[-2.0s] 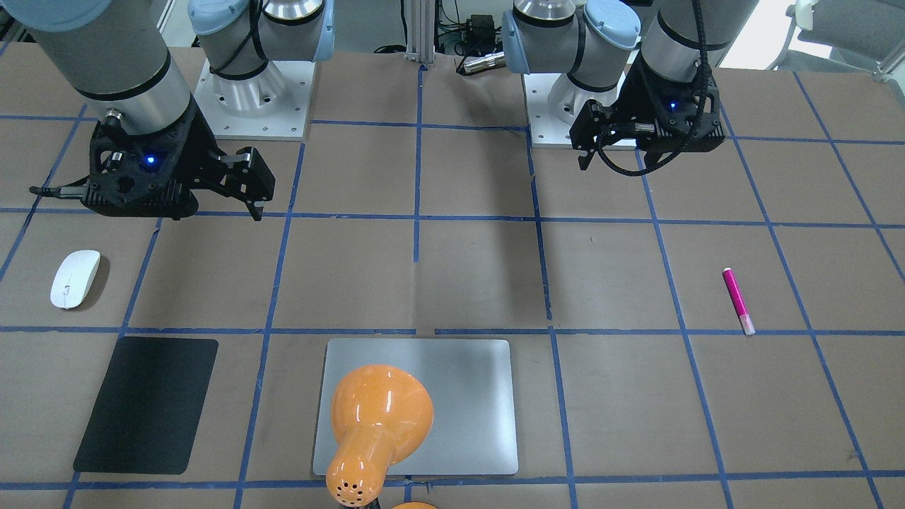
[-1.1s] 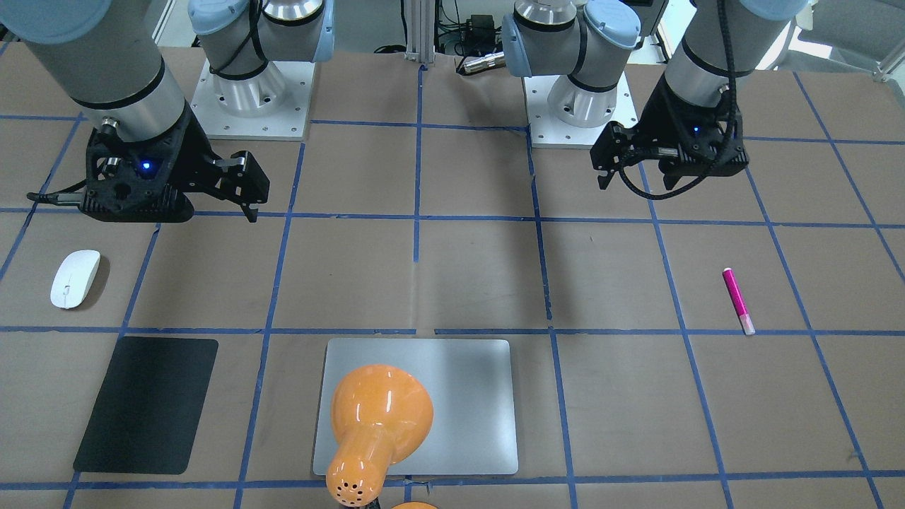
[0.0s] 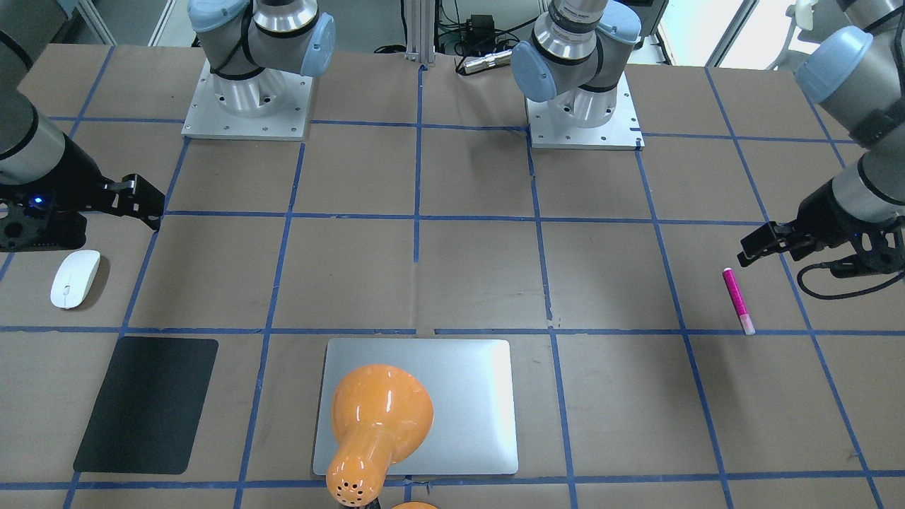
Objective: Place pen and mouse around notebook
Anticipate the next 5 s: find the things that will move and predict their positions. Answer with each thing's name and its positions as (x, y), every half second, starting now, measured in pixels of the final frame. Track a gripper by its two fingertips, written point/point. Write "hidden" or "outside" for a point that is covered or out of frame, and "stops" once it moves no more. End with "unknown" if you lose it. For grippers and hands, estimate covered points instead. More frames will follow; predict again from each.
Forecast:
white computer mouse: (75, 279) (75, 279) (75, 279) (75, 279) (73, 279) (62, 283) (52, 289) (47, 340) (77, 357) (108, 374) (139, 390)
pink pen: (738, 301) (738, 301) (738, 301) (738, 301) (739, 301) (741, 303) (743, 304) (751, 298) (691, 304) (630, 309) (570, 314)
robot's left gripper: (788, 257)/(740, 262) (797, 286)/(751, 290) (772, 297)/(728, 300) (762, 302)/(719, 305) (753, 306)/(720, 308) (745, 309)/(723, 310) (746, 312)/(739, 312) (755, 306)/(747, 308) (739, 314)/(733, 317) (672, 326)/(667, 331) (578, 317)/(573, 323)
robot's right gripper: (156, 225)/(88, 228) (105, 254)/(45, 255) (104, 271)/(49, 273) (98, 276)/(43, 276) (99, 277)/(47, 276) (97, 277)/(58, 276) (74, 285)/(38, 284) (77, 333)/(34, 333) (142, 377)/(103, 376) (160, 383)/(122, 381) (158, 380)/(97, 379)

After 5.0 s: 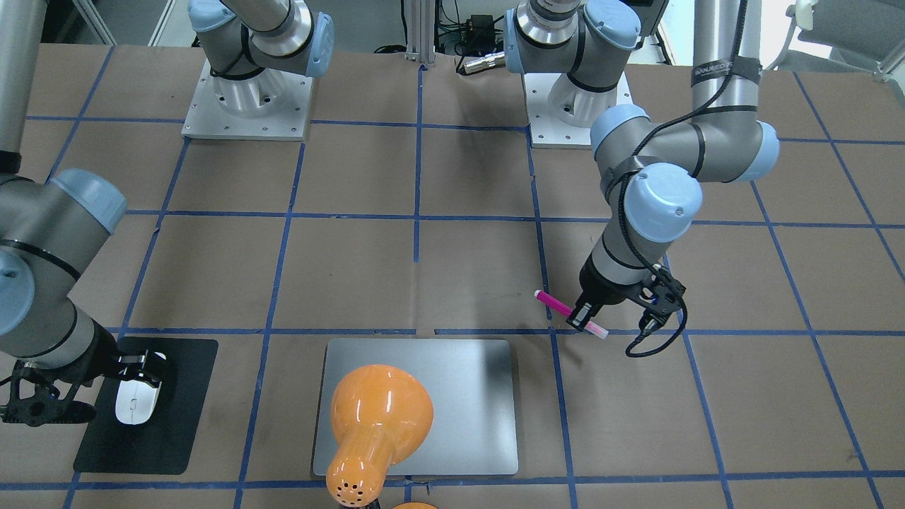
pink pen: (571, 314) (515, 301) (459, 287) (431, 282) (422, 283) stops
robot's left gripper: (580, 317)/(575, 324) (500, 299)/(497, 306) (458, 285)/(456, 292) (437, 282)/(436, 289) (427, 283)/(426, 290) (429, 283)/(427, 291) (450, 268)/(430, 303) (494, 270)/(454, 296) (548, 266)/(497, 277) (628, 246)/(568, 249) (655, 217)/(592, 214)
robot's right gripper: (158, 380)/(97, 379) (184, 345)/(115, 349) (223, 256)/(153, 256) (248, 198)/(178, 192) (250, 209)/(181, 202) stops

